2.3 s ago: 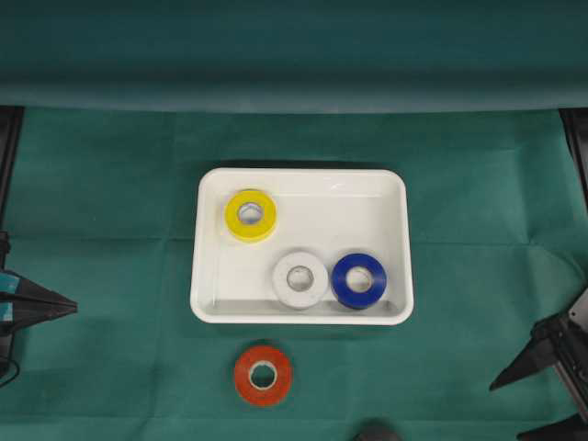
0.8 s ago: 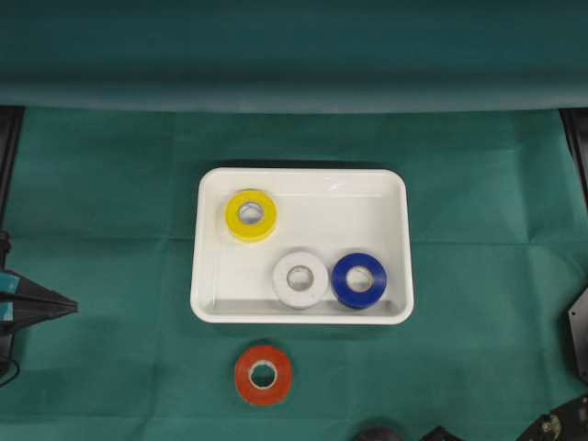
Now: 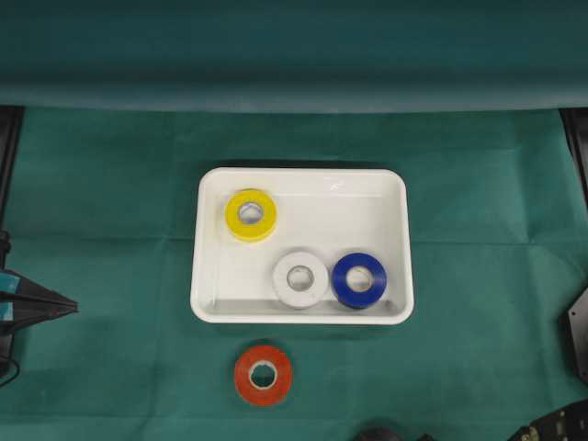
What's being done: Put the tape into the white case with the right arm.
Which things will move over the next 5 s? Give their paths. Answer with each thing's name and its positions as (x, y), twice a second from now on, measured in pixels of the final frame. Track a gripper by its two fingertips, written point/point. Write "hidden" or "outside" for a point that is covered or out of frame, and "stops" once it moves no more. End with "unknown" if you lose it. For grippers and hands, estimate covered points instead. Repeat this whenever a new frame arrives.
teal tape roll: hidden hidden hidden hidden hidden (361, 327) (360, 268) (359, 222) stops
right gripper: outside outside outside outside outside (355, 297)/(356, 317) (357, 239)/(356, 258) (360, 191)/(357, 214) (369, 187)/(364, 224) (404, 194)/(396, 238) (453, 213)/(445, 258)

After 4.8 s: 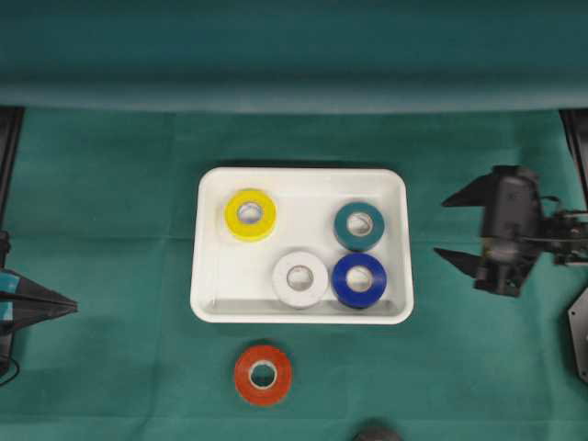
right gripper: (442, 204)/(434, 249) (467, 225)/(460, 272) (465, 284)/(470, 337) (479, 300)/(486, 352) (468, 304)/(477, 355) (406, 320)/(416, 372) (336, 336)/(348, 389) (280, 355)/(293, 407) (262, 368)/(276, 417) (259, 370)/(272, 414) (257, 372)/(268, 411)

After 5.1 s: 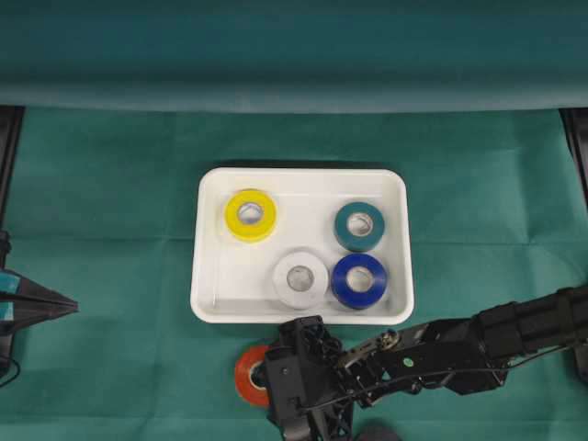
red tape roll: (263, 375) (262, 373) (260, 371) (259, 356) (256, 296) (252, 273) (248, 273) stops
right gripper: (256, 372)/(267, 411) (257, 374)/(265, 408) (257, 377)/(264, 404) (257, 364)/(262, 389) (253, 303)/(256, 328) (250, 276)/(252, 307) (247, 270)/(248, 310) (245, 264)/(245, 314) (318, 265)/(319, 315) (392, 267)/(392, 317) (450, 275)/(451, 325)

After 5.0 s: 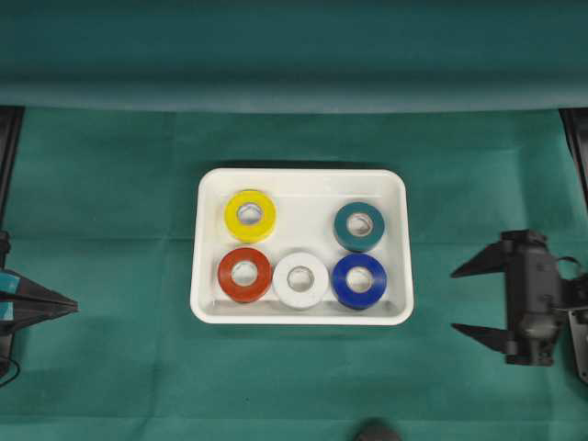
black tape roll: (378, 439) (378, 439) (378, 439) (378, 439) (378, 439) (378, 439) (378, 439) (375, 439) (372, 439) (366, 439) (356, 439)
right gripper: (450, 275)/(451, 325) (473, 278)/(475, 329) (477, 324)/(490, 376) (462, 351)/(480, 403) (416, 372)/(436, 423) (371, 394)/(393, 439) (352, 402)/(373, 439) (350, 411)/(366, 439) (353, 420)/(363, 439) (347, 420)/(357, 439) (337, 418)/(348, 439)

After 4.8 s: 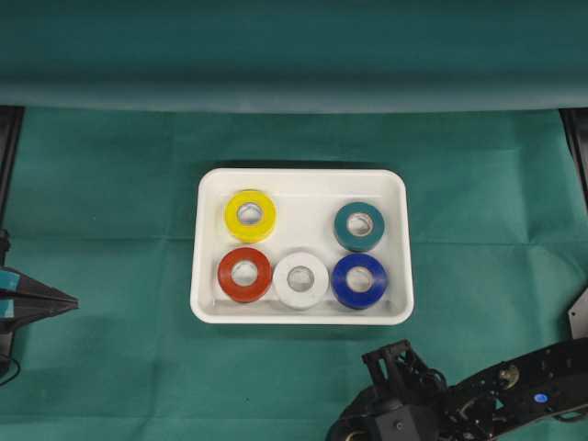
black tape roll: (358, 439) (352, 439) (339, 369) (326, 300) (313, 232) (313, 229) (309, 228) (300, 226) (306, 227) stops
right gripper: (340, 418)/(351, 438) (333, 418)/(343, 438) (327, 346)/(332, 365) (320, 274)/(321, 293) (313, 204)/(311, 222) (313, 201)/(311, 220) (315, 197)/(311, 222) (327, 188)/(319, 233) (365, 198)/(357, 243) (419, 215)/(412, 260) (459, 225)/(451, 272)

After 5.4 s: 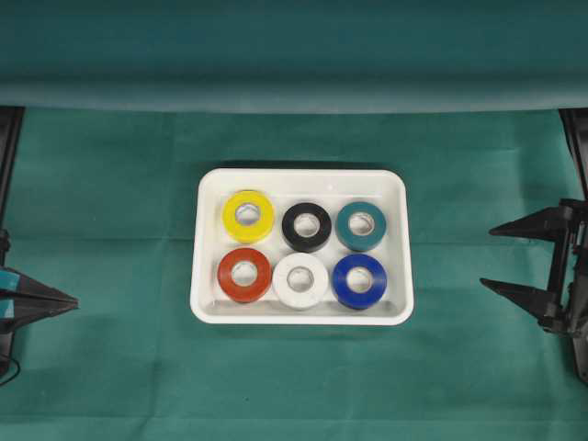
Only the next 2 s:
right gripper: (488, 232)/(480, 280) (487, 252)/(482, 302) (489, 270)/(488, 321) (491, 288)/(495, 340) (492, 306)/(502, 359)

